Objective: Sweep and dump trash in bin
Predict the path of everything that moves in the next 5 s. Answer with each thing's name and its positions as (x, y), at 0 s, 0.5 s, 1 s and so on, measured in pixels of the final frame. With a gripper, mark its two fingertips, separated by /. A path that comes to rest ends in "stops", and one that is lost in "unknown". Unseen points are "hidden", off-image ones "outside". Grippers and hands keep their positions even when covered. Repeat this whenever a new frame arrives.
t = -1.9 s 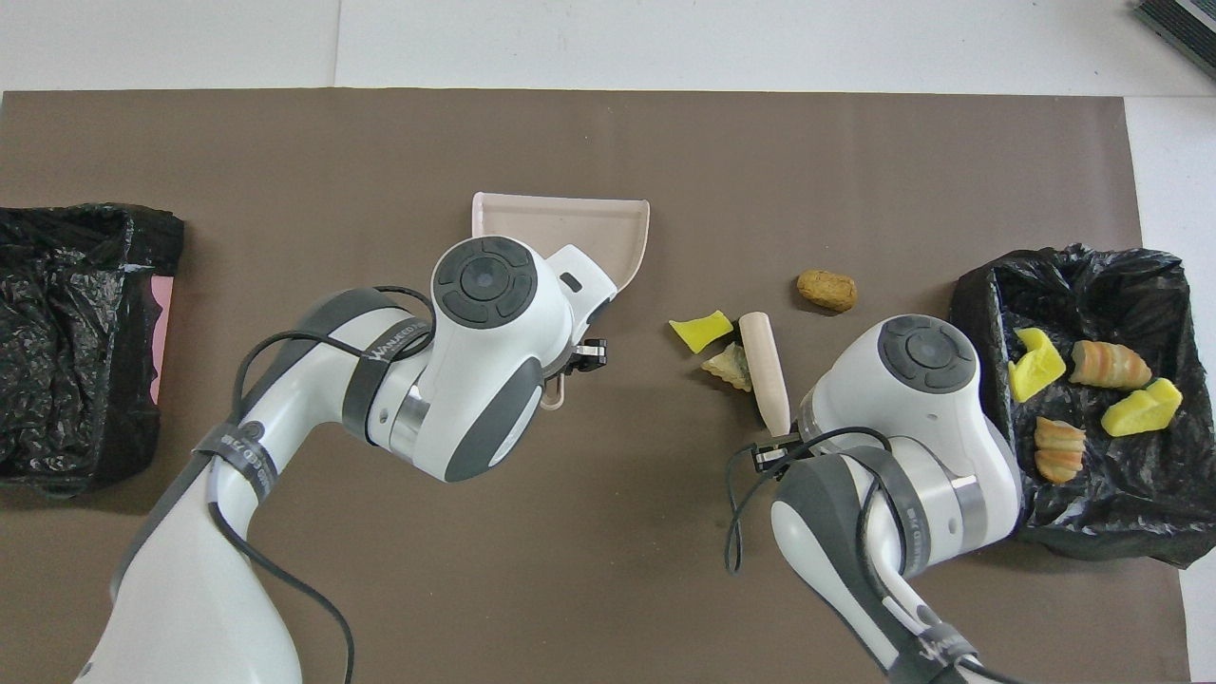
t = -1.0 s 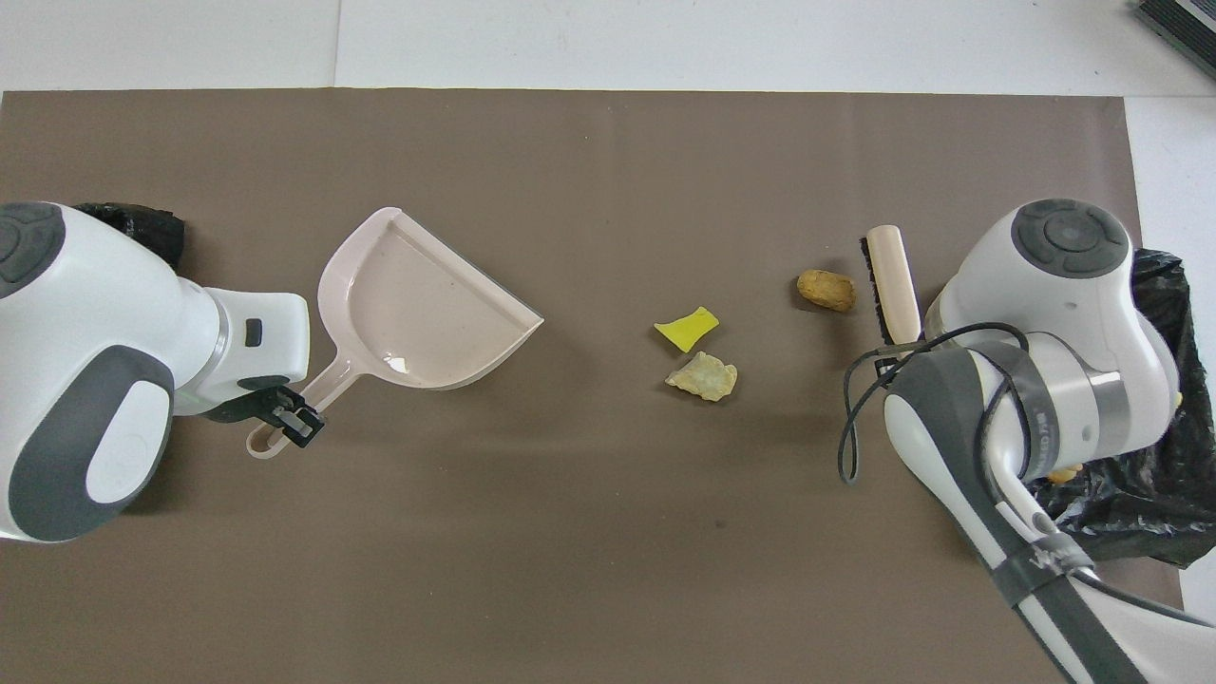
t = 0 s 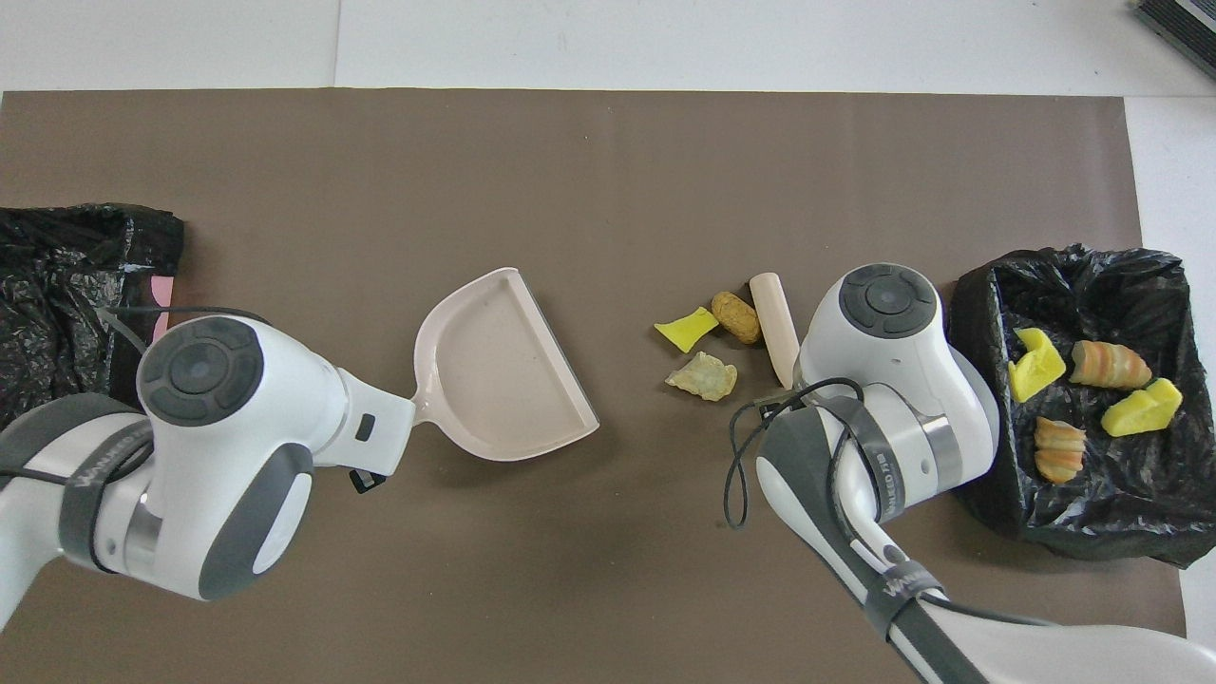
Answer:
beige dustpan: (490, 374) (530, 382) (533, 381) (525, 377) (521, 369) (509, 350) (456, 276) (322, 254) (136, 234) (4, 245) (6, 318)
beige hand brush: (790, 369) (755, 384) (687, 408) (609, 436) (612, 443) (639, 468) (611, 530) (562, 568) (549, 569) (540, 579) (540, 579)
yellow sponge scrap: (686, 327) (663, 338) (615, 350) (559, 363) (533, 357) (514, 337) (458, 267) (328, 244) (182, 224) hidden hidden
brown nugget: (735, 315) (708, 323) (654, 334) (593, 345) (565, 348) (547, 327) (492, 252) (364, 225) (224, 200) hidden hidden
pale crumpled food scrap: (703, 376) (695, 379) (634, 396) (557, 417) (538, 411) (530, 388) (481, 318) (355, 295) (176, 267) (2, 258) hidden
robot's left gripper: (377, 447)/(366, 424) (437, 461)/(425, 440) (431, 455)/(419, 434) (430, 455)/(418, 434) (433, 450)/(420, 430) (436, 445)/(419, 427) (381, 389)/(360, 374) (228, 382)/(202, 368) (38, 376)/(7, 367) outside outside
robot's right gripper: (817, 425)/(798, 429) (780, 447)/(761, 451) (696, 477)/(678, 482) (614, 512)/(595, 514) (621, 520)/(601, 521) (659, 549)/(637, 550) (637, 613)/(615, 615) (579, 644)/(559, 646) (575, 639)/(542, 641) (588, 618)/(514, 620) (630, 528)/(553, 525)

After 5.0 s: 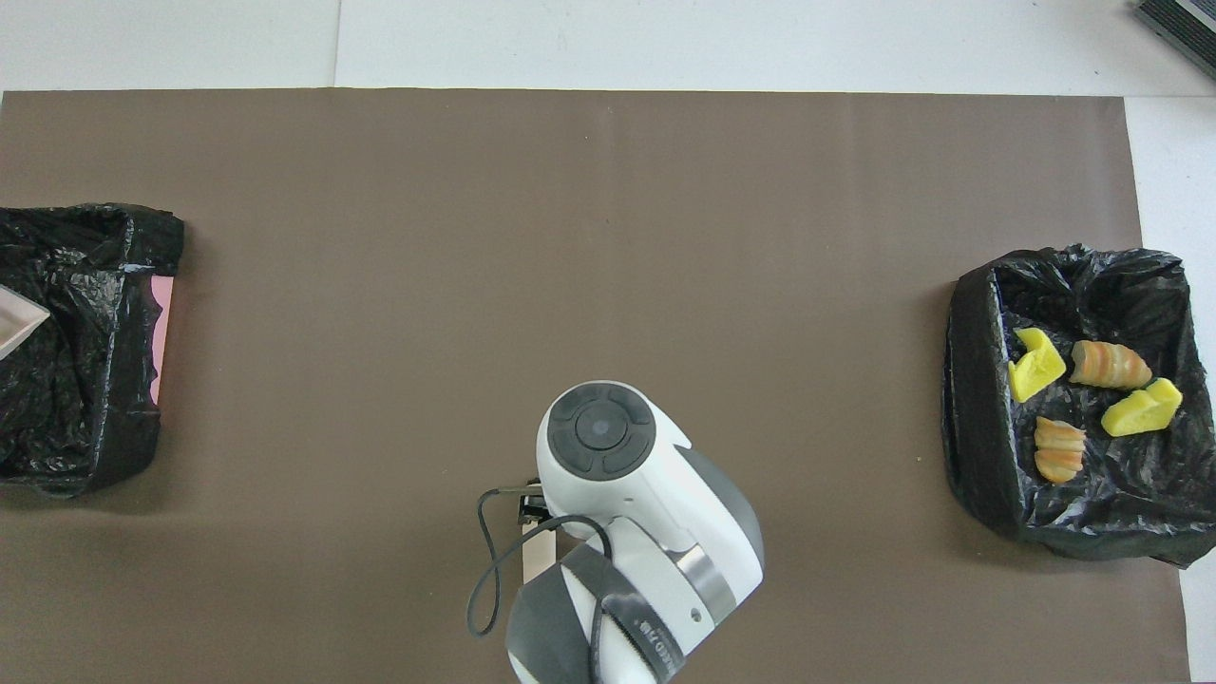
beige dustpan: (6, 323) (6, 355) hidden hidden (23, 277) (91, 265) (249, 251) (445, 231) (537, 242) (552, 256) (557, 269)
pale crumpled food scrap: hidden (4, 365) (0, 395) (27, 374) (27, 374) (27, 374) (27, 374) hidden (27, 374) stops
robot's left gripper: outside outside outside outside outside outside (127, 401)/(99, 382) (429, 362)/(402, 355) (547, 365)/(523, 362) (558, 367)/(534, 366) (559, 372)/(536, 372)
robot's right gripper: (634, 522)/(556, 518) (746, 406)/(665, 403) (918, 336)/(837, 342) (1058, 299)/(968, 313) (1133, 324)/(1033, 329) (1135, 338)/(1035, 341) stops

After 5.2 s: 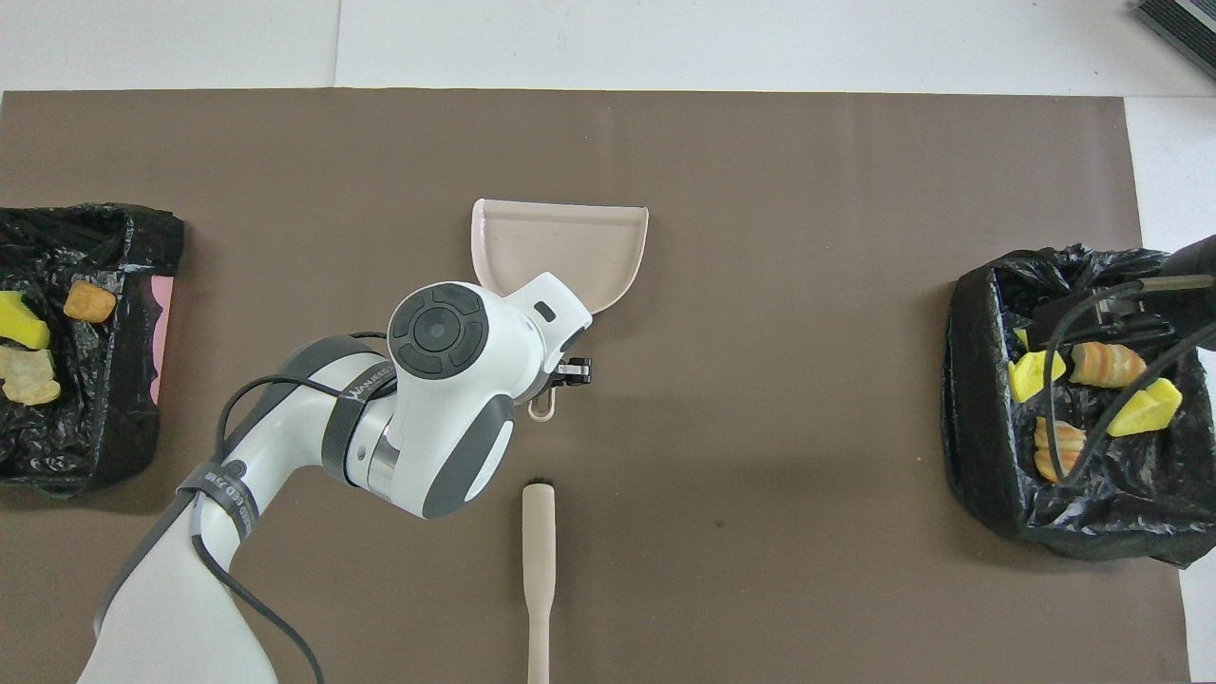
robot's left gripper: (560, 376)/(537, 376) (564, 382)/(537, 382) (576, 374)/(511, 377) (464, 331)/(389, 347) (294, 354)/(210, 356) (180, 338)/(81, 334) (101, 341)/outside (88, 347)/outside (89, 355)/outside (57, 388)/outside (51, 387)/outside

